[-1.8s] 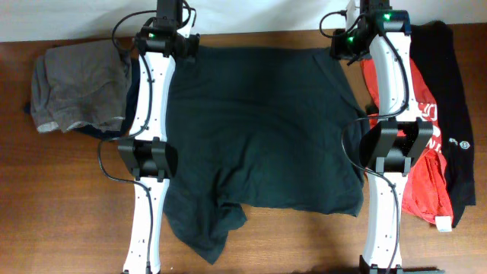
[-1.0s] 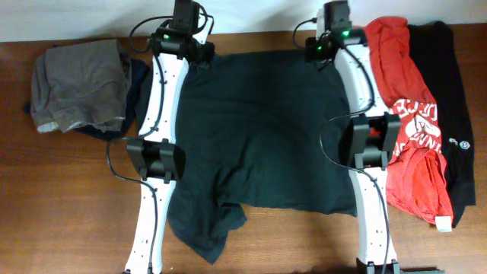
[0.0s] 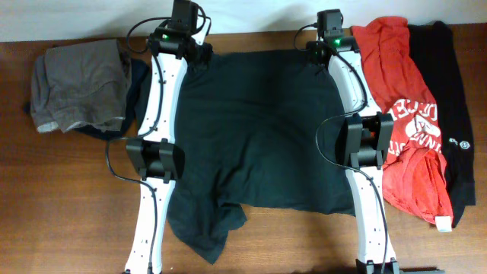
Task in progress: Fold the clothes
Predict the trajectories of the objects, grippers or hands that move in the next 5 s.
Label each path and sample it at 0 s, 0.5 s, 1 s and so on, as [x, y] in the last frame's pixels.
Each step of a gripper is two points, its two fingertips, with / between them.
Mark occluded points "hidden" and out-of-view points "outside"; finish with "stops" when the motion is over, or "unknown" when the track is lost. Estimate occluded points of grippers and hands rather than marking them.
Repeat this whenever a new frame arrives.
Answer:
dark green T-shirt: [253, 137] [253, 137] [253, 137] [253, 137] [254, 141] [254, 144] [253, 147] [252, 150] [250, 155] [248, 160] [246, 160]
robot's left gripper: [199, 55]/[199, 55] [199, 55]/[199, 55] [195, 54]/[195, 54] [189, 56]/[189, 56] [177, 63]/[177, 63] [160, 71]/[160, 71] [167, 79]/[167, 79] [159, 80]/[159, 80] [161, 107]/[161, 107] [162, 121]/[166, 122] [150, 115]/[173, 117]
robot's right gripper: [314, 54]/[324, 54] [318, 56]/[323, 56] [340, 52]/[343, 52] [346, 56]/[346, 56] [373, 60]/[374, 60] [386, 74]/[386, 74] [380, 73]/[380, 74] [376, 74]/[377, 74] [366, 115]/[367, 115] [361, 127]/[362, 127] [363, 121]/[371, 123]

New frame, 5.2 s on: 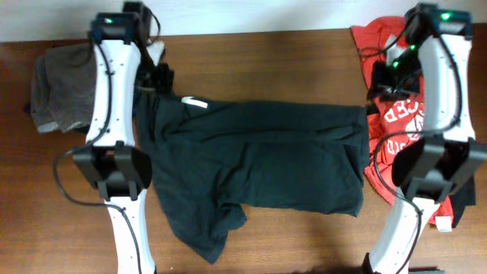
dark green T-shirt: [246, 160] [246, 160] [246, 160] [246, 160] [246, 160] [246, 160] [248, 156] [251, 151] [254, 145] stops
robot's left gripper: [140, 92]/[169, 93] [114, 70]/[152, 71] [151, 144]/[185, 142] [194, 215]/[223, 217] [200, 250]/[228, 254] [211, 250]/[211, 250] [193, 193]/[193, 193] [171, 165]/[171, 165] [141, 160]/[141, 160] stops
robot's right gripper: [368, 96]/[380, 99] [400, 88]/[418, 92] [384, 164]/[400, 171] [364, 184]/[381, 191] [364, 181]/[380, 188] [363, 181]/[380, 188] [353, 198]/[368, 206] [346, 209]/[358, 215] [343, 208]/[359, 217] [341, 207]/[352, 214] [331, 213]/[331, 213]

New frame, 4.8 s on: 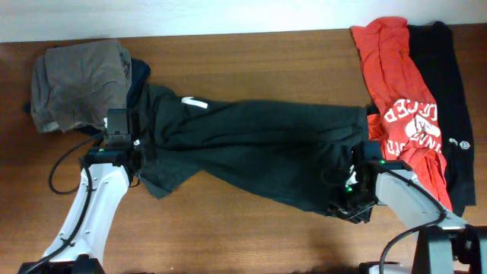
red T-shirt with white print: [406, 126] [406, 126] [406, 126] [406, 126] [406, 126] [406, 126] [406, 126] [406, 126] [406, 126] [407, 126] [418, 127]
black garment with small white logo: [444, 116] [444, 116] [444, 116] [444, 116] [444, 116] [444, 116] [444, 116] [444, 116] [444, 116] [445, 115] [453, 111]
robot's left gripper: [138, 157]/[138, 157] [136, 157]/[136, 157] [134, 165]/[134, 165] [129, 160]/[129, 160] [140, 139]/[140, 139] [146, 136]/[146, 136] [127, 134]/[161, 124] [119, 117]/[156, 108] stops
robot's right gripper: [327, 210]/[338, 216] [342, 209]/[342, 209] [371, 199]/[371, 200] [376, 185]/[377, 185] [372, 149]/[372, 149] [346, 146]/[347, 146] [345, 122]/[367, 130] [388, 128]/[403, 135] [382, 144]/[382, 144] [378, 144]/[379, 144] [410, 148]/[413, 151]

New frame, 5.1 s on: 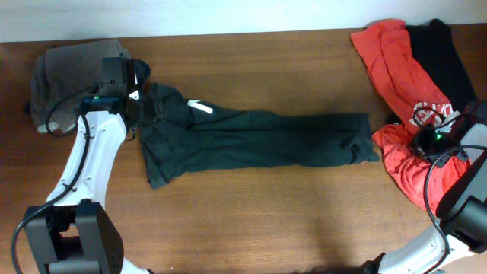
dark green T-shirt: [247, 139] [247, 139] [247, 139] [248, 139] [255, 140] [275, 140] [257, 140] [251, 140] stops
robot's left gripper: [119, 119]/[156, 110] [119, 119]/[156, 110] [119, 119]/[156, 110] [119, 119]/[156, 110] [119, 119]/[156, 110] [119, 119]/[156, 110] [119, 119]/[156, 110] [119, 118]/[156, 109] [128, 115]/[164, 108] [163, 129]/[192, 128] [173, 126]/[199, 126]
robot's right gripper: [408, 145]/[413, 150] [383, 108]/[403, 122] [354, 133]/[375, 141] [356, 144]/[366, 149] [367, 146]/[368, 147] [386, 129]/[388, 130] [314, 122]/[317, 122] [274, 133]/[292, 131] [281, 127]/[293, 126] [291, 128]/[310, 128] [294, 128]/[312, 127]

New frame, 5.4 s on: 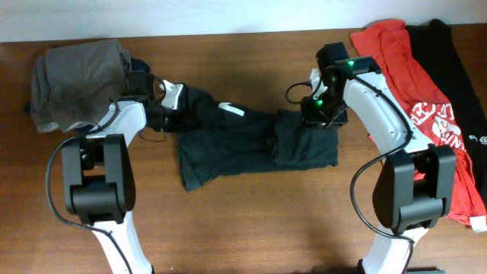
dark green T-shirt: [252, 140] [248, 142] [221, 140] [225, 138] [235, 136] [249, 135] [258, 135] stops
robot's left gripper: [192, 121]/[202, 121] [189, 129]/[189, 129] [162, 119]/[163, 119] [166, 115]/[166, 115] [227, 106]/[228, 106] [266, 116]/[267, 116] [264, 116]/[265, 116] [276, 114]/[297, 126] [211, 60]/[246, 69] [125, 64]/[164, 61] [126, 70]/[164, 67]
robot's right gripper: [303, 126]/[319, 126] [313, 127]/[313, 127] [299, 118]/[299, 118] [291, 138]/[291, 138] [291, 138]/[291, 138] [291, 138]/[291, 138] [319, 82]/[319, 82] [346, 64]/[346, 64] [344, 72]/[344, 72] [265, 100]/[280, 91] [243, 123]/[259, 109]

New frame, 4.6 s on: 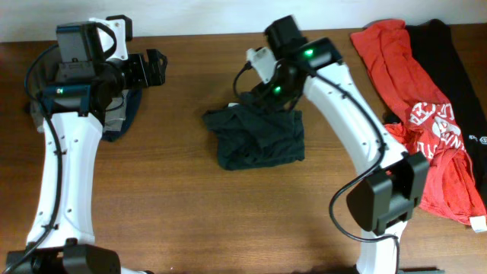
dark green T-shirt: [258, 134] [258, 134] [259, 135] [261, 139] [266, 141] [270, 142] [269, 142] [269, 141] [271, 138] stops
robot's left gripper: [126, 66]/[164, 63] [126, 71]/[164, 67] [125, 71]/[163, 68] [117, 71]/[156, 67] [106, 69]/[147, 65] [97, 68]/[139, 62] [55, 76]/[97, 64] [49, 79]/[90, 66] [50, 79]/[91, 66] [50, 79]/[91, 66] [53, 83]/[94, 70]
robot's right gripper: [259, 104]/[273, 94] [243, 125]/[257, 111] [259, 133]/[260, 132] [271, 160]/[271, 160] [291, 159]/[292, 159] [291, 142]/[305, 139] [234, 141]/[254, 123] [232, 147]/[242, 135] [263, 117]/[263, 117] [305, 120]/[305, 120] [307, 135]/[307, 135]

